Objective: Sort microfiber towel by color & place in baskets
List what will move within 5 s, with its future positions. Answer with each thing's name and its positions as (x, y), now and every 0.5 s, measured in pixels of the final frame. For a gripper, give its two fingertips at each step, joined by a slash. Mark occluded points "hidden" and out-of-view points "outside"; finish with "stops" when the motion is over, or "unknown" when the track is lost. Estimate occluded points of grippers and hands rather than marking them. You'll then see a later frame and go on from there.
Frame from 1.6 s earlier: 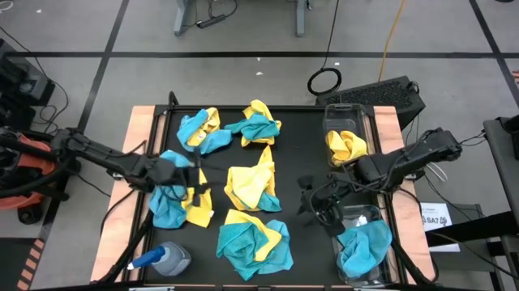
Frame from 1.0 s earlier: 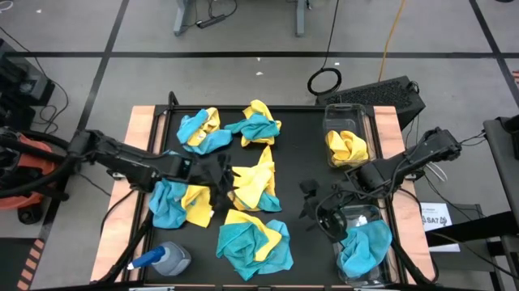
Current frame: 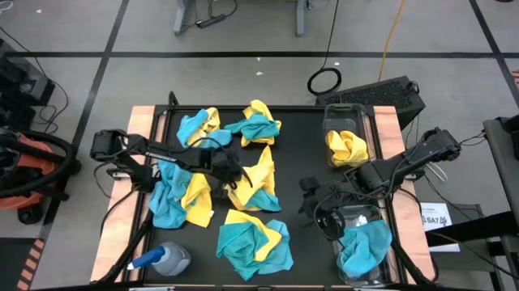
yellow microfiber towel: (248, 184) (255, 182) (263, 181) (253, 181) (253, 178) (273, 156) (315, 138) (333, 131) (336, 132) stops
robot's left gripper: (237, 177)/(237, 178) (249, 163)/(249, 163) (256, 168)/(256, 168) (257, 179)/(257, 179) (255, 184)/(255, 185) (254, 178)/(250, 191) (252, 183)/(248, 197) (252, 190)/(248, 205) stops
robot's right gripper: (304, 226)/(299, 214) (293, 199)/(292, 186) (271, 183)/(273, 165) (251, 175)/(253, 158) (250, 170)/(250, 169) (284, 138)/(284, 138) (338, 116)/(338, 116) (350, 114)/(350, 114) (348, 125)/(348, 125) (345, 135)/(346, 135) (341, 136)/(348, 131)

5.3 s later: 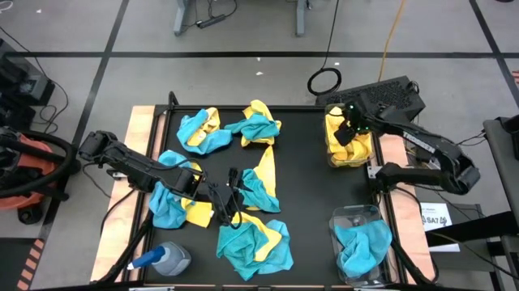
teal microfiber towel: (259, 192) (259, 192) (259, 192) (259, 192) (259, 192) (259, 192) (259, 193) (263, 192) (269, 187) (274, 179) (276, 184)
robot's left gripper: (253, 191)/(249, 206) (254, 188)/(251, 203) (253, 188)/(249, 203) (252, 188)/(248, 202) (253, 184)/(250, 199) (257, 188)/(254, 201) (257, 191)/(254, 200) (259, 193)/(258, 195) (263, 184)/(263, 185) (269, 180)/(269, 181) (272, 185)/(272, 186)
robot's right gripper: (345, 130)/(353, 125) (346, 128)/(347, 127) (340, 136)/(340, 136) (338, 133)/(339, 133) (330, 137)/(334, 132) (318, 160)/(318, 149) (314, 163)/(313, 152) (312, 168)/(311, 156) (304, 184)/(300, 170) (278, 192)/(274, 178) (272, 188)/(271, 171)

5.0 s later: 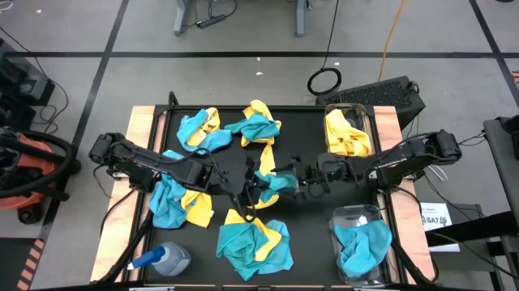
teal microfiber towel: (276, 184) (283, 190) (290, 195) (300, 201) (344, 216) (352, 231) (351, 236) (349, 237) (349, 234) (350, 229) (350, 226)
robot's left gripper: (272, 185)/(272, 186) (278, 190)/(278, 190) (279, 187)/(278, 194) (268, 191)/(262, 209) (252, 191)/(247, 209) stops
robot's right gripper: (272, 188)/(271, 171) (271, 188)/(269, 172) (271, 185)/(270, 184) (298, 202)/(298, 202) (345, 214)/(345, 214) (359, 227)/(359, 227) (352, 233)/(352, 232) (354, 238)/(354, 230) (358, 234)/(358, 222) (352, 236)/(352, 228) (345, 229)/(345, 228)

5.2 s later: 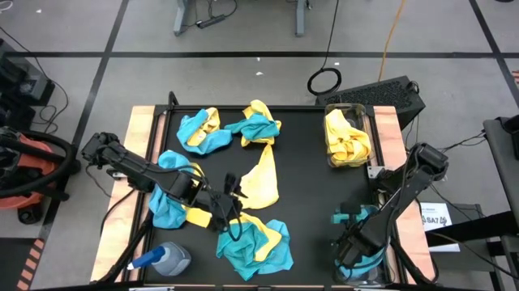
teal microfiber towel: (242, 247) (242, 247) (242, 247) (242, 247) (239, 247) (235, 244) (235, 243) (235, 243) (235, 242) (237, 234) (238, 231)
robot's left gripper: (247, 198)/(241, 215) (240, 209)/(233, 225) (238, 228)/(231, 244) (236, 229)/(233, 238) (229, 233)/(228, 234) (229, 231)/(227, 235) (235, 231)/(231, 238) (235, 226)/(230, 235) (236, 229)/(236, 229) (234, 223)/(234, 223) (235, 223)/(235, 223)
robot's right gripper: (344, 230)/(344, 229) (344, 233)/(344, 232) (335, 226)/(335, 225) (329, 225)/(329, 224) (322, 225)/(322, 222) (311, 224)/(310, 210) (309, 223)/(308, 210) (308, 225)/(307, 211) (306, 226)/(306, 212) (302, 229)/(301, 215) (280, 230)/(278, 217)

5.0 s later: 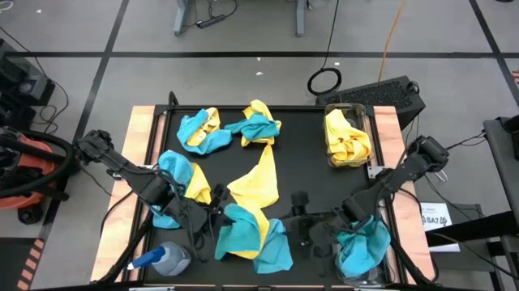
teal microfiber towel: (238, 231) (238, 232) (238, 236) (238, 235) (241, 234) (247, 236) (250, 237) (251, 236) (248, 230) (230, 222) (233, 222)
yellow microfiber towel: (250, 228) (250, 227) (248, 230) (249, 230) (252, 229) (260, 225) (262, 223) (263, 222) (261, 220) (265, 222) (267, 223)
robot's left gripper: (235, 223)/(235, 223) (237, 224)/(237, 224) (233, 228)/(233, 228) (235, 230)/(235, 230) (235, 228)/(234, 230) (238, 222)/(236, 226) (245, 225)/(239, 237) (243, 224)/(241, 229) (231, 217)/(231, 217) (226, 214)/(226, 214) (234, 217)/(234, 218)
robot's right gripper: (282, 231)/(280, 218) (265, 231)/(263, 219) (266, 222)/(265, 215) (262, 234)/(258, 217) (263, 225)/(263, 224) (284, 229)/(283, 229) (285, 230)/(284, 229) (284, 229)/(284, 229) (284, 229)/(284, 228) (288, 228)/(288, 228) (287, 235)/(283, 226)

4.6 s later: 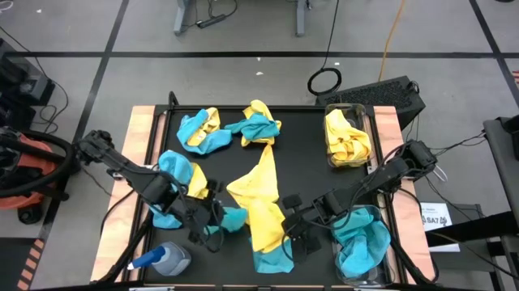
teal microfiber towel: (225, 220) (235, 223) (244, 226) (247, 223) (251, 220) (274, 224) (303, 228) (339, 238) (355, 238) stops
robot's left gripper: (228, 215)/(228, 215) (235, 218)/(235, 218) (247, 216)/(246, 216) (253, 213)/(252, 214) (254, 216)/(254, 217) (255, 208)/(250, 222) (247, 199)/(242, 216) (247, 199)/(242, 215) (253, 193)/(250, 210) (270, 179)/(268, 196) (275, 171)/(273, 189)
robot's right gripper: (287, 230)/(287, 230) (287, 235)/(282, 221) (271, 224)/(267, 204) (258, 222)/(254, 202) (249, 215)/(248, 206) (258, 213)/(258, 213) (297, 220)/(297, 220) (341, 230)/(341, 230) (357, 233)/(357, 233) (355, 232)/(355, 232) (352, 232)/(352, 231)

